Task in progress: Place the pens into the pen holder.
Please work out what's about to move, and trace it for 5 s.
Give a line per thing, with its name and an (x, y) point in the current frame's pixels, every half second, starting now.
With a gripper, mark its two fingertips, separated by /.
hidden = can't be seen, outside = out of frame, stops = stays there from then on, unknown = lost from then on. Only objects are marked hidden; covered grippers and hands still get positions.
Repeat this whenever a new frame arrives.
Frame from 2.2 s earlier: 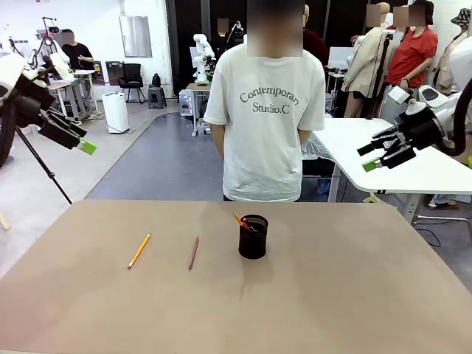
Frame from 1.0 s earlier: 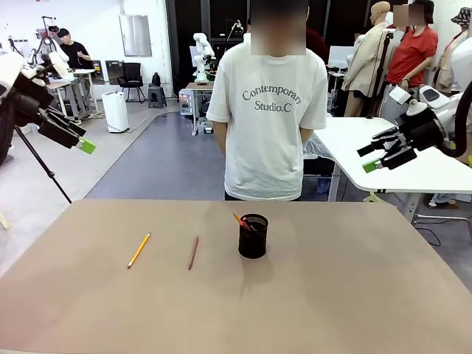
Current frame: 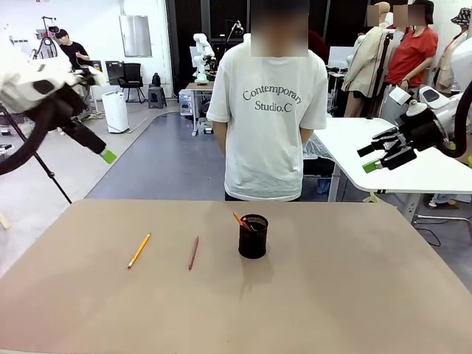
robot's left gripper: (113, 160)/(97, 148) (149, 184)/(131, 170) (161, 197)/(143, 182) (158, 197)/(140, 182) (148, 215)/(123, 205) (151, 227)/(125, 221) (152, 227)/(126, 221) (156, 234)/(130, 229) (157, 239)/(131, 235) (158, 242)/(132, 239) (155, 243)/(136, 239)

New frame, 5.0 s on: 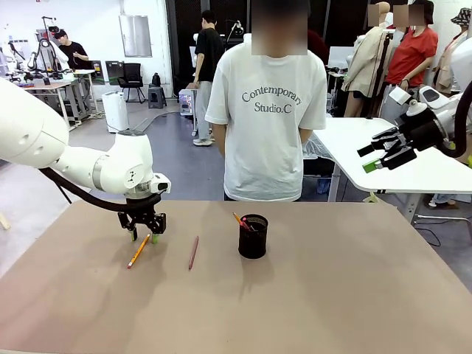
yellow pencil: (139, 251) (136, 250) (136, 250) (147, 240) (165, 211) (181, 188) (197, 181) (213, 182) (239, 177) (259, 179) (261, 190)
robot's left gripper: (155, 243)/(136, 239) (148, 241)/(141, 240) (146, 240)/(144, 240) (156, 230)/(154, 230) (174, 200)/(173, 200) (191, 164)/(190, 164) (192, 164)/(192, 164) (208, 165)/(207, 164) (246, 162)/(246, 161) (267, 160)/(267, 159) (265, 176)/(265, 175)

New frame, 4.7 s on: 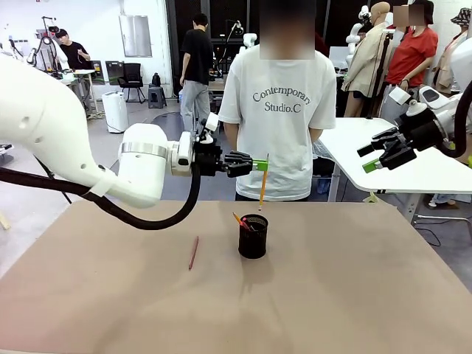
yellow pencil: (264, 182) (260, 195) (259, 206) (259, 217) (259, 225) stops
robot's left gripper: (268, 167)/(268, 166) (263, 180)/(264, 179) (263, 182)/(263, 180) (263, 183)/(263, 182) (263, 187)/(263, 184) (260, 190)/(261, 179) (257, 192)/(257, 178) (258, 193)/(259, 179) (243, 193)/(239, 183) (219, 194)/(209, 185) (195, 230)/(182, 216)

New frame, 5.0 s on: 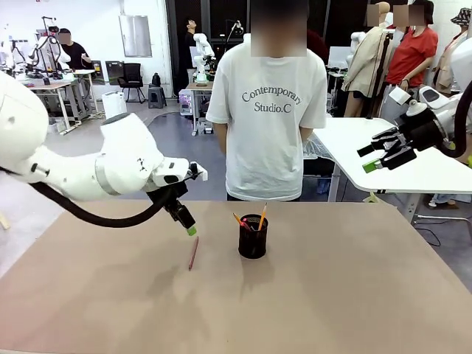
robot's left gripper: (195, 230)/(182, 216) (201, 228)/(186, 217) (197, 233)/(180, 222) (197, 243)/(173, 233) (207, 238)/(183, 230) (211, 237)/(186, 231) (210, 242)/(185, 236) (212, 246)/(186, 241) (211, 247)/(186, 243) (204, 247)/(193, 246) (200, 247)/(197, 246)

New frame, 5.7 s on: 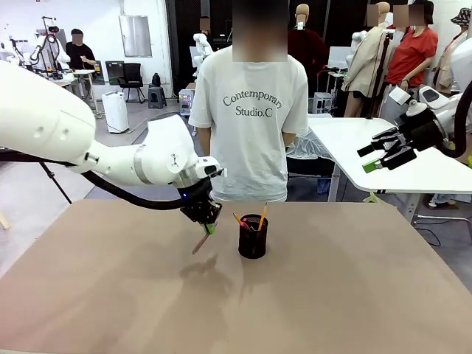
dusty pink pen: (205, 238) (212, 209) (211, 189) (213, 167) (218, 170) (223, 173) (242, 181) (253, 185) (255, 199) (253, 219) (251, 235)
robot's left gripper: (213, 232)/(211, 232) (223, 202)/(221, 202) (215, 179)/(215, 179) (216, 158)/(216, 157) (217, 159)/(217, 159) (225, 164)/(225, 163) (246, 176)/(246, 174) (257, 176)/(257, 174) (262, 185)/(262, 183) (260, 186)/(262, 176) (255, 189)/(259, 174)

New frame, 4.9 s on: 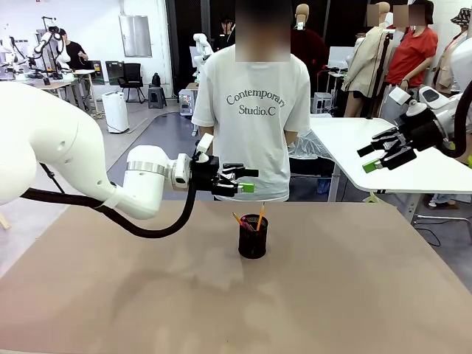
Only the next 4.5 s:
robot's left gripper: (255, 189)/(260, 174) (255, 189)/(258, 174) (251, 194)/(256, 179) (213, 201)/(224, 187) (183, 189)/(189, 173) (171, 182)/(173, 165) stops

